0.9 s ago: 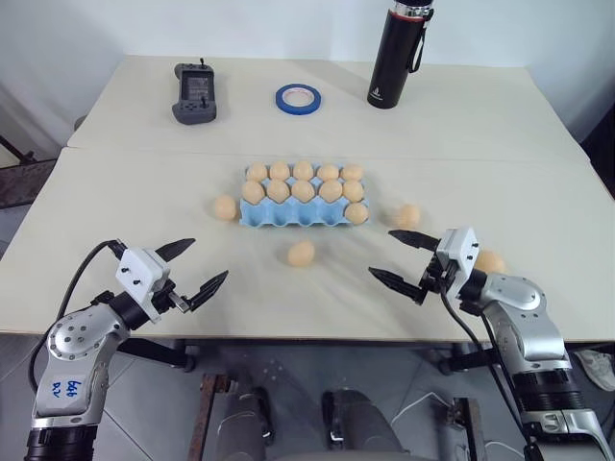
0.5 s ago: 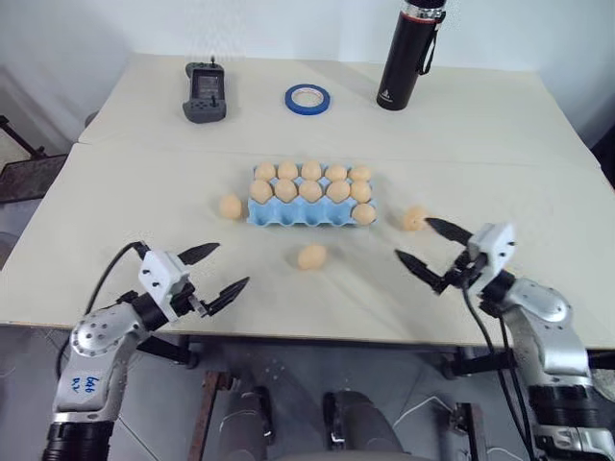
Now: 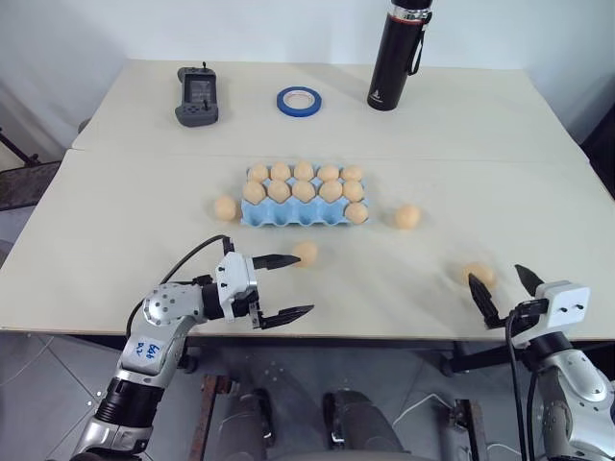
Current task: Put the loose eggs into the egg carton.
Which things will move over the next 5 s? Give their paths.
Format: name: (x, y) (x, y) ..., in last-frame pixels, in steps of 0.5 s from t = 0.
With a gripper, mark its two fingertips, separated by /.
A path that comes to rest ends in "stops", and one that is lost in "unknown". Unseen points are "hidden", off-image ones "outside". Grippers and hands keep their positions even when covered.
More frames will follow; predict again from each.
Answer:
brown egg: (479, 277) (482, 279) (419, 243) (382, 228) (352, 218) (333, 212) (333, 212) (331, 211) hidden hidden (325, 212)
brown egg: (407, 217) (409, 216) (405, 216) (407, 217) (410, 218) (411, 218) (411, 218) (407, 216) (339, 196) (297, 191) (299, 206)
left gripper: (301, 259)/(314, 306) (298, 268)/(310, 315) (252, 254)/(274, 293) (245, 250)/(269, 287) (247, 249)/(272, 285) (259, 249)/(282, 287) (271, 250)/(292, 289) (262, 251)/(285, 288) (226, 254)/(255, 287) (203, 256)/(235, 287) (197, 258)/(228, 290)
right gripper: (515, 265)/(469, 274) (489, 254)/(453, 267) (407, 222)/(389, 237) (404, 222)/(383, 240) (421, 228)/(393, 251) (449, 241)/(415, 264) (441, 216)/(408, 235) (411, 205)/(389, 216) (336, 181)/(317, 195) (314, 182)/(297, 204) (375, 217)/(355, 250)

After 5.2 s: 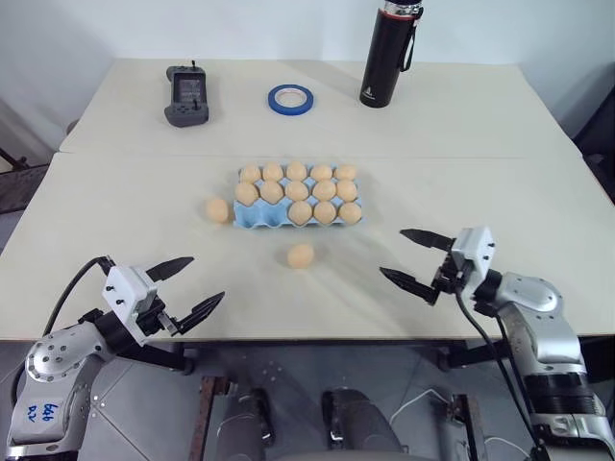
brown egg: (325, 212) (328, 212) (332, 212) (327, 212) hidden hidden (330, 212) (336, 212) stops
brown egg: (300, 212) (303, 212) (307, 212) (302, 211) (298, 212) (300, 212) (305, 212) (311, 211) stops
brown egg: (301, 255) (304, 255) (307, 255) (296, 251) (274, 204) (273, 212) (277, 212) (283, 211) stops
brown egg: (217, 210) (221, 208) (225, 208) (220, 209) (216, 210) (218, 210) (224, 208) (229, 206) (222, 204) (229, 203) (250, 203)
left gripper: (194, 258)/(225, 292) (219, 248)/(244, 283) (207, 262)/(234, 296) (202, 261)/(233, 295) (200, 259)/(233, 291) (196, 257)/(230, 288) (182, 249)/(218, 273) (175, 218)/(213, 232) (204, 191)/(239, 200) (227, 188)/(259, 199) (254, 183)/(281, 200)
right gripper: (400, 231)/(379, 268) (400, 240)/(380, 278) (307, 229)/(294, 266) (295, 236)/(286, 259) (279, 183)/(262, 211) (311, 207)/(294, 245) (362, 245)/(347, 286) (364, 244)/(346, 286) (366, 240)/(347, 281) (369, 236)/(348, 276) (370, 232)/(349, 272)

